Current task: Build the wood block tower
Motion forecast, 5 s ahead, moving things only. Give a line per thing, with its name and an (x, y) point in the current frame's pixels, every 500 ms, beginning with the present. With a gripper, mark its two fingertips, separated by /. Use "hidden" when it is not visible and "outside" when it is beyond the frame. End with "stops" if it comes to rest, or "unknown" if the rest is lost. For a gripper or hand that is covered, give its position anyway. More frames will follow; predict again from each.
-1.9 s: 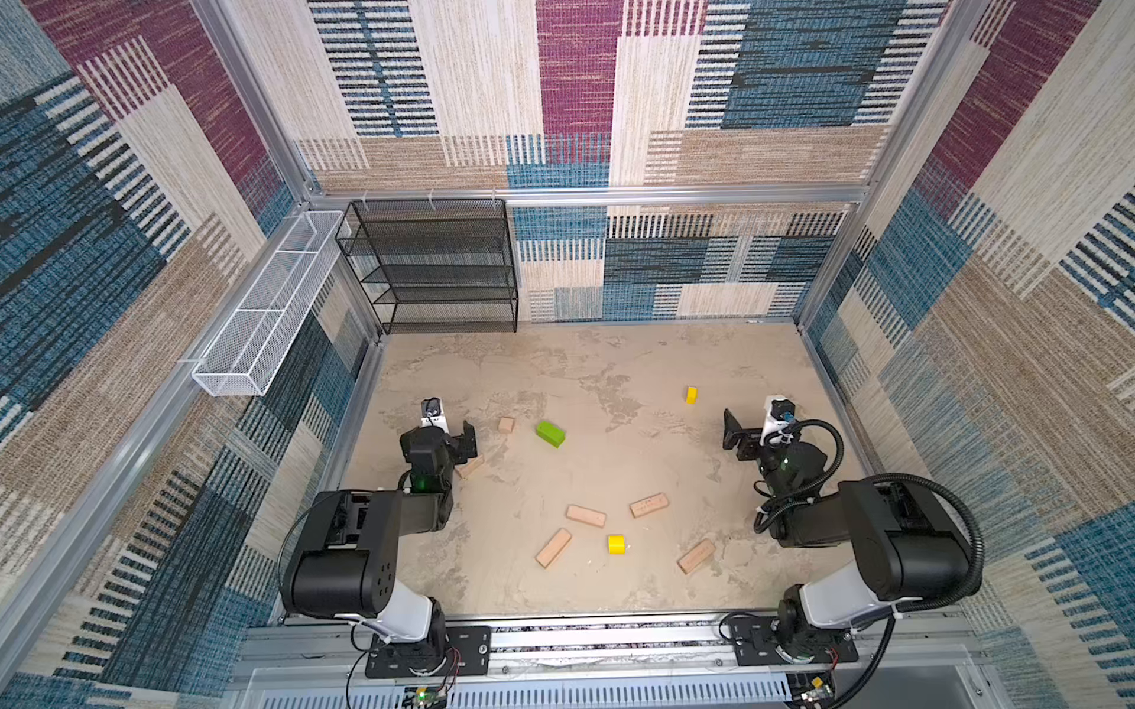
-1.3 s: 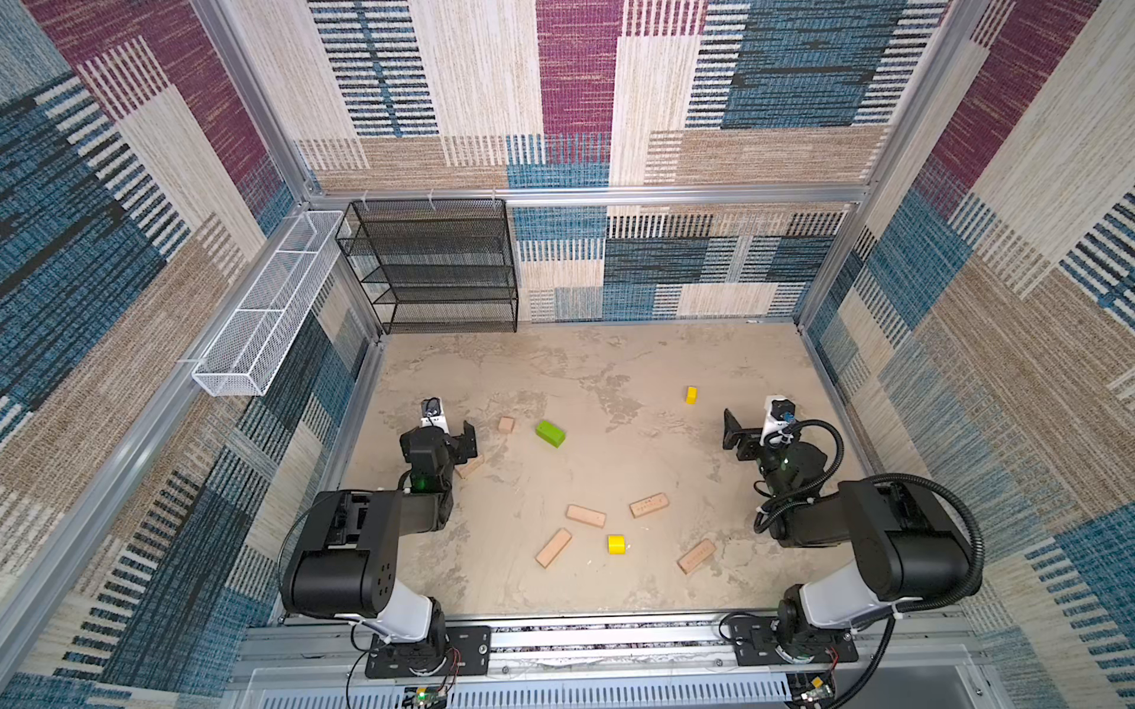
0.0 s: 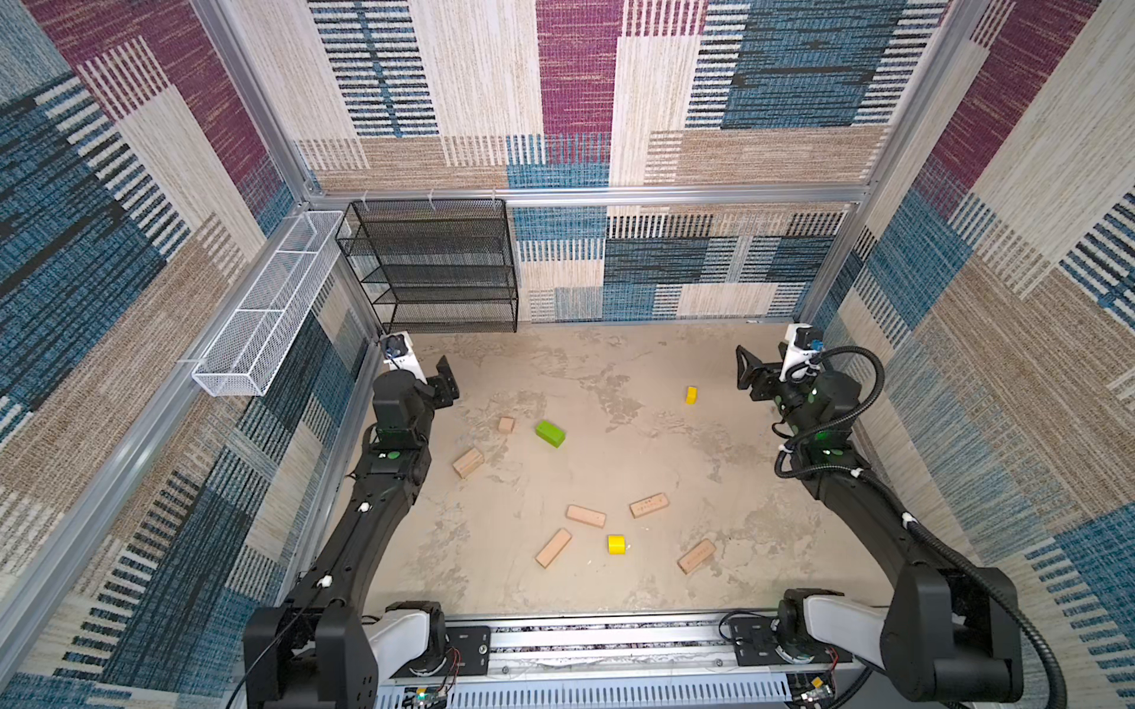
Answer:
robot's left gripper: (406, 368)/(444, 360) (511, 358)/(543, 357) (482, 425)/(517, 427) (460, 440)/(499, 449) (444, 445)/(485, 454) (439, 442)/(481, 450) (436, 442)/(479, 450) (435, 442)/(478, 450) (434, 443)/(481, 452) (437, 443)/(490, 454) (445, 444)/(497, 457)
robot's right gripper: (739, 348)/(778, 346) (673, 344)/(705, 340) (586, 365)/(615, 350) (542, 400)/(560, 388) (533, 406)/(553, 392) (527, 413)/(544, 393) (523, 420)/(537, 399) (527, 425)/(539, 406) (536, 422)/(549, 404) (535, 429)/(547, 413) (538, 434)/(548, 421)

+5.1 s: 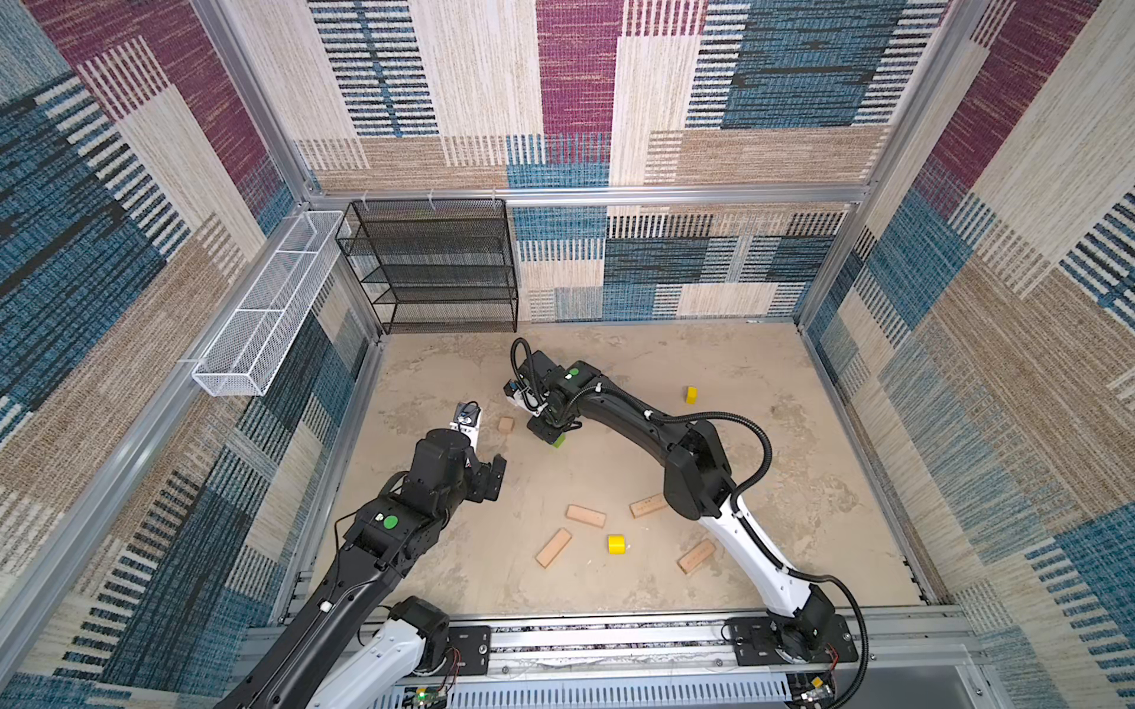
green block: (550, 432) (550, 432) (550, 432) (550, 432) (550, 432) hidden hidden hidden (615, 411) (620, 416) (625, 421)
robot's left gripper: (445, 444)/(497, 457) (450, 445)/(500, 459) (448, 445)/(498, 458) (447, 444)/(497, 457) (445, 444)/(496, 456) (444, 444)/(495, 456) (445, 445)/(495, 457) (456, 443)/(504, 456) (484, 446)/(527, 461) stops
robot's right gripper: (539, 436)/(548, 424) (541, 435)/(549, 423) (541, 429)/(551, 416) (541, 434)/(550, 422) (542, 437)/(550, 426) (542, 438)/(549, 427) (545, 432)/(551, 422) (581, 425)/(583, 413) (613, 416)/(613, 404) (621, 425)/(620, 414) (627, 425)/(626, 414)

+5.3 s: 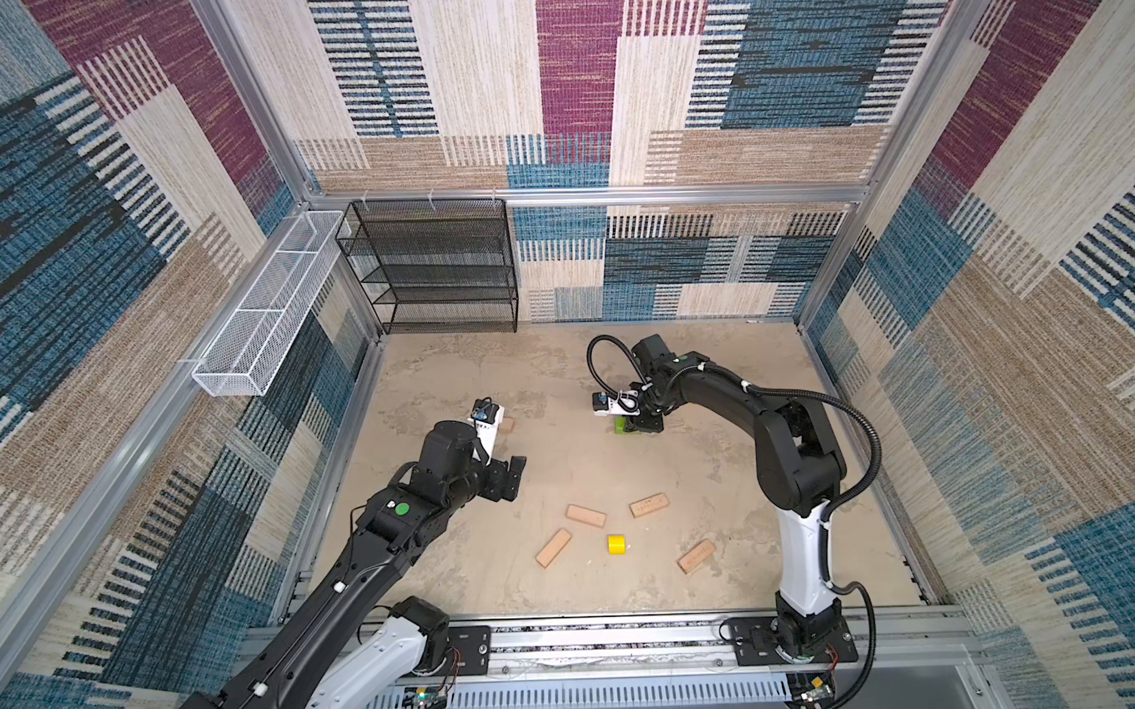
robot's left gripper: (480, 446)/(524, 460) (478, 445)/(522, 460) (478, 446)/(522, 460) (480, 446)/(524, 461) (480, 446)/(524, 461) (479, 446)/(524, 460) (473, 444)/(519, 458) (467, 443)/(514, 455) (459, 443)/(508, 454) (441, 442)/(493, 450) (428, 446)/(480, 445)
robot's right gripper: (626, 429)/(625, 418) (629, 444)/(628, 432) (627, 445)/(626, 434) (625, 445)/(624, 433) (626, 449)/(624, 434) (625, 449)/(623, 431) (622, 444)/(619, 404) (584, 469)/(589, 429) (563, 414)/(588, 382) (550, 397)/(579, 369) (546, 401)/(576, 372)

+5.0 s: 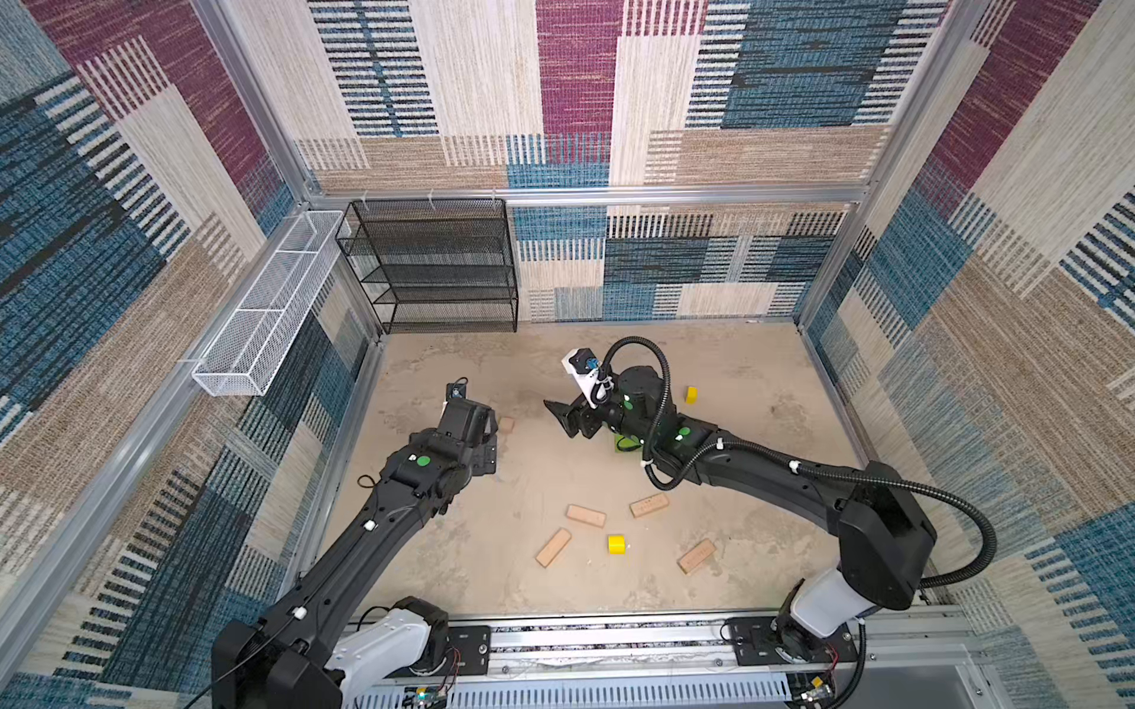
robot's left gripper: (428, 446)/(480, 445) (415, 464)/(464, 452) (414, 471)/(462, 457) (413, 481)/(461, 465) (431, 480)/(474, 459) (446, 471)/(486, 449) (453, 472)/(488, 453) (457, 472)/(487, 456) (461, 472)/(488, 458) stops
robot's right gripper: (546, 401)/(576, 372) (573, 388)/(603, 361) (572, 404)/(601, 371) (570, 424)/(593, 384) (570, 440)/(585, 393) (571, 446)/(584, 397) (571, 451)/(583, 401) stops

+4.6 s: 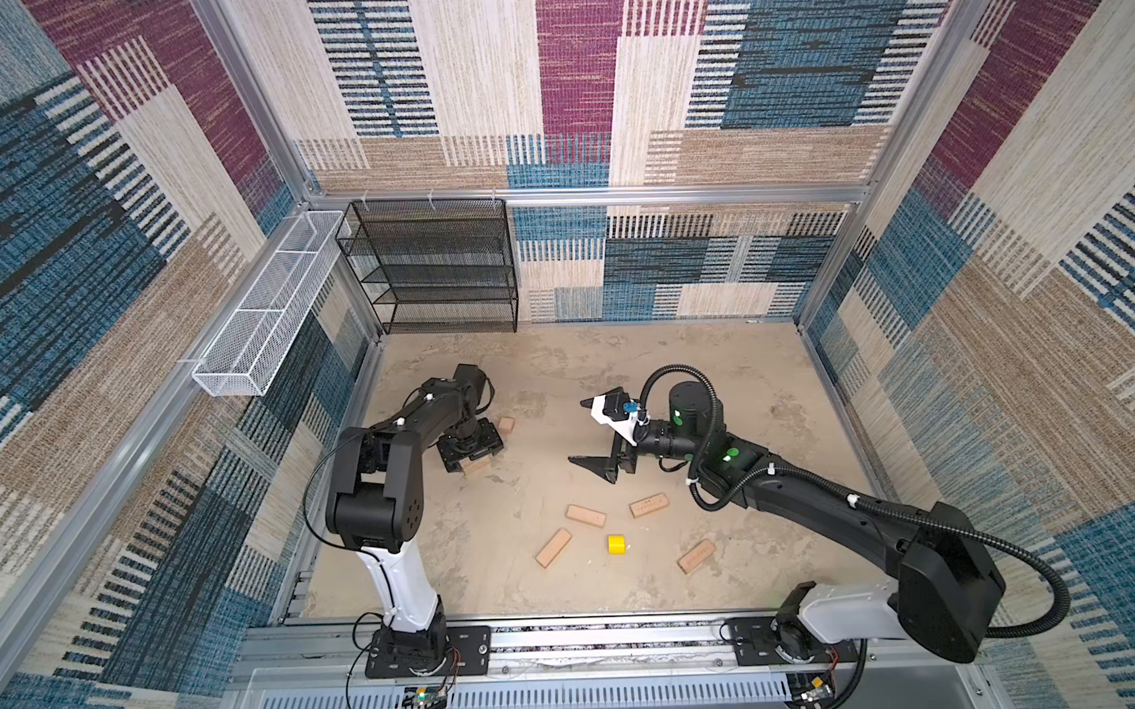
plain wooden rectangular block: (475, 464) (477, 463) (475, 464) (482, 458) (493, 441) hidden hidden (622, 473) stops
robot's left gripper: (462, 469)/(493, 455) (464, 465)/(493, 454) (462, 466)/(489, 456) (466, 463)/(493, 454) (489, 436)/(518, 431) (561, 452)/(591, 447) (609, 464)/(637, 457) (611, 477)/(638, 470) (613, 474)/(640, 467) (611, 469)/(650, 458) (566, 421)/(610, 418)
robot's right gripper: (569, 458)/(581, 406) (569, 459)/(581, 406) (569, 460)/(580, 407) (568, 462)/(579, 409) (563, 425)/(582, 384) (587, 407)/(618, 378) (642, 409)/(681, 393) (672, 394)/(715, 384) (683, 389)/(728, 381) (678, 385)/(726, 377) (668, 381)/(708, 381)

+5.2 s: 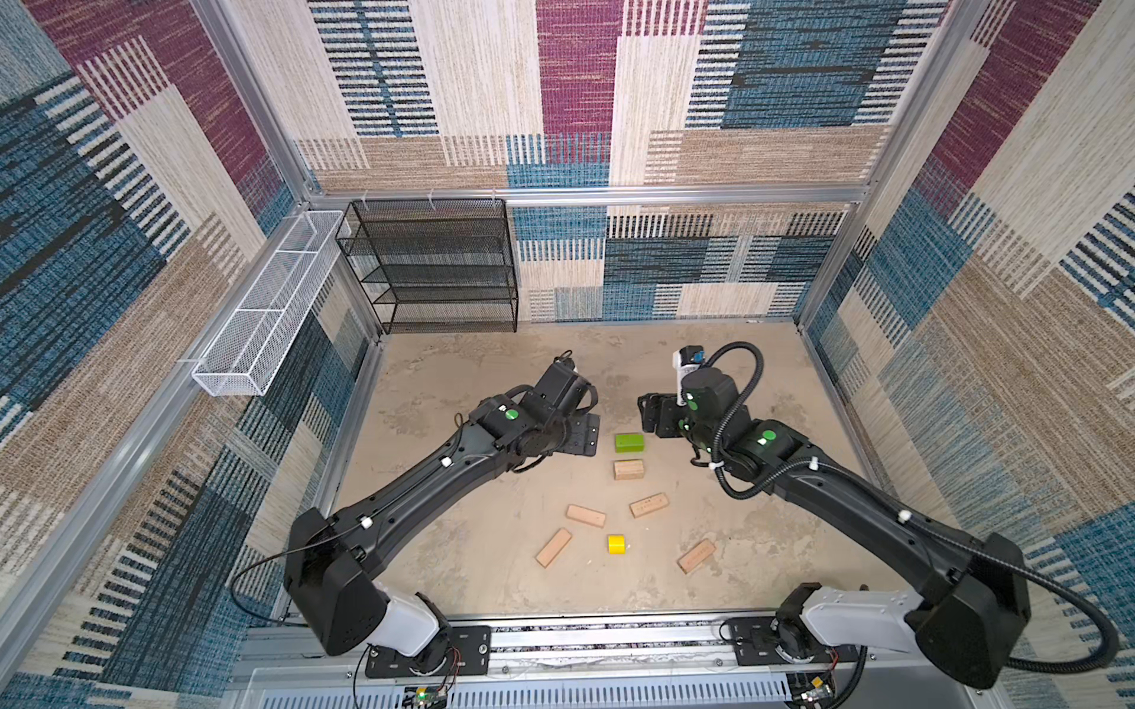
robot's left gripper: (549, 426)/(593, 432) (530, 452)/(569, 472) (548, 449)/(583, 473) (545, 445)/(580, 471) (541, 442)/(576, 469) (537, 440)/(572, 466) stops
robot's right gripper: (639, 401)/(678, 400) (608, 431)/(643, 429) (613, 459)/(648, 456) (614, 469)/(647, 466) (615, 471)/(645, 468) (613, 470)/(644, 468) (613, 471)/(644, 468) (616, 474)/(645, 471) (620, 468)/(646, 467) (617, 461)/(643, 461) (618, 459)/(645, 458)

